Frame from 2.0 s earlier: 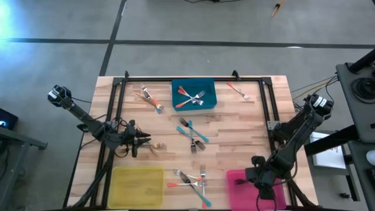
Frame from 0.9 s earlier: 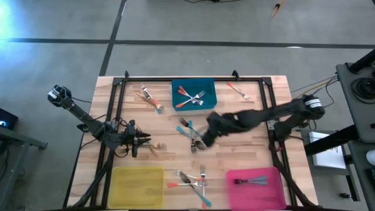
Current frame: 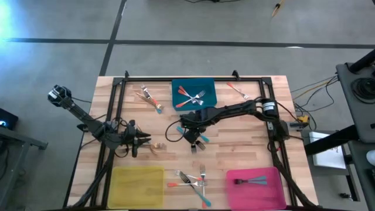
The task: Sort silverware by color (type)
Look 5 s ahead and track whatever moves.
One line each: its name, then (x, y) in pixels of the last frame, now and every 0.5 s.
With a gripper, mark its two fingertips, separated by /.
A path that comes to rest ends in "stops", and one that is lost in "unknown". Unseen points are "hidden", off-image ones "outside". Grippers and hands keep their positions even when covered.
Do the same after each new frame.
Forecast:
teal-handled dark fork: (194, 130) (194, 130) (194, 130) (194, 128) (209, 143) (229, 162) (238, 169) (247, 176) (254, 181) stops
robot's right gripper: (195, 132)/(198, 128) (194, 130)/(198, 126) (196, 133)/(198, 131) (195, 128)/(195, 128) (201, 134)/(201, 134) (229, 163)/(229, 163) (252, 191)/(252, 191) (255, 187)/(256, 184) (249, 185)/(250, 182) (226, 156)/(227, 154) (196, 121)/(198, 120)

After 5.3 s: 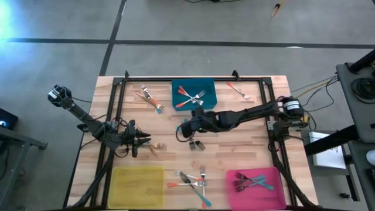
teal-handled dark fork: (189, 134) (189, 134) (189, 134) (189, 134) (190, 133) (191, 131) (191, 130) (189, 130) (190, 113) (196, 123) (221, 148)
robot's right gripper: (186, 122)/(188, 121) (186, 129)/(190, 128) (187, 133)/(190, 132) (189, 132)/(190, 132) (190, 133)/(192, 132) (190, 129)/(192, 129) (191, 131)/(191, 130) (186, 132)/(186, 132) (183, 113)/(183, 113) (188, 118)/(188, 118) (216, 146)/(216, 146)

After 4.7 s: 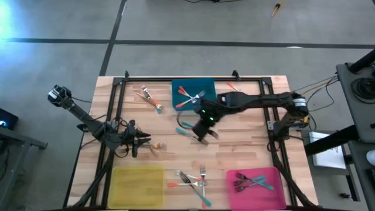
teal-handled dark fork: (200, 130) (234, 161) (257, 183) (258, 191) (252, 191) stops
robot's right gripper: (199, 129)/(199, 129) (233, 161)/(233, 161) (261, 186)/(261, 186) (257, 185)/(257, 185) (259, 184)/(259, 183) (252, 184)/(252, 183) (221, 154)/(221, 154) (184, 139)/(184, 138) (183, 132)/(183, 131) (187, 127)/(187, 127) (194, 130)/(195, 130)

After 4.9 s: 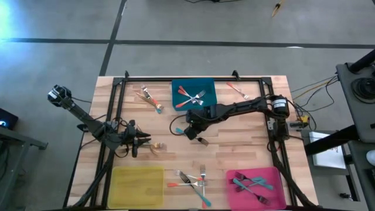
teal-handled dark fork: (192, 137) (192, 137) (192, 137) (193, 136) (195, 134) (205, 139) (229, 157) (244, 176) (253, 186) stops
robot's right gripper: (195, 128)/(195, 128) (194, 135)/(196, 133) (193, 141)/(197, 137) (197, 139)/(197, 138) (197, 136)/(197, 136) (207, 140)/(207, 140) (232, 161)/(232, 161) (254, 179)/(254, 178) (258, 186)/(258, 182) (246, 151)/(247, 148) (240, 117)/(242, 115)

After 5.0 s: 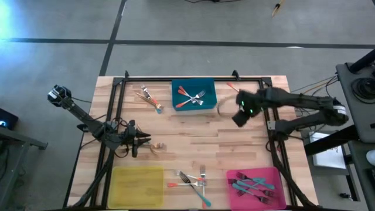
orange-handled silver fork: (237, 90) (237, 90) (237, 90) (237, 90) (237, 90) (236, 90) (227, 89) (219, 88) (208, 93) (195, 102) (195, 102)
robot's right gripper: (240, 117)/(242, 115) (229, 104)/(233, 102) (233, 95)/(238, 93) (237, 92)/(241, 90) (236, 91)/(239, 89) (238, 90)/(239, 89) (239, 84)/(239, 84) (227, 86)/(227, 86) (197, 87)/(197, 87) (198, 93)/(199, 91) (211, 108)/(212, 105)

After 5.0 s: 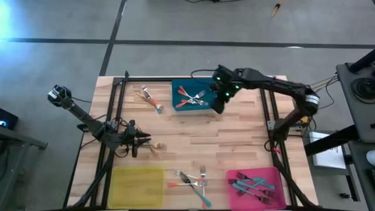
robot's left gripper: (151, 136)/(151, 139) (151, 136)/(151, 139) (151, 134)/(152, 137) (141, 118)/(140, 120) (142, 113)/(141, 115) (156, 125)/(156, 128) (138, 137)/(139, 140) (143, 146)/(143, 149) (144, 143)/(144, 145) (146, 143)/(146, 145) (149, 144)/(149, 145)
robot's right gripper: (211, 108)/(212, 105) (230, 113)/(231, 111) (229, 121)/(229, 120) (227, 109)/(229, 107) (227, 107)/(229, 106) (227, 117)/(229, 115) (237, 124)/(238, 123) stops

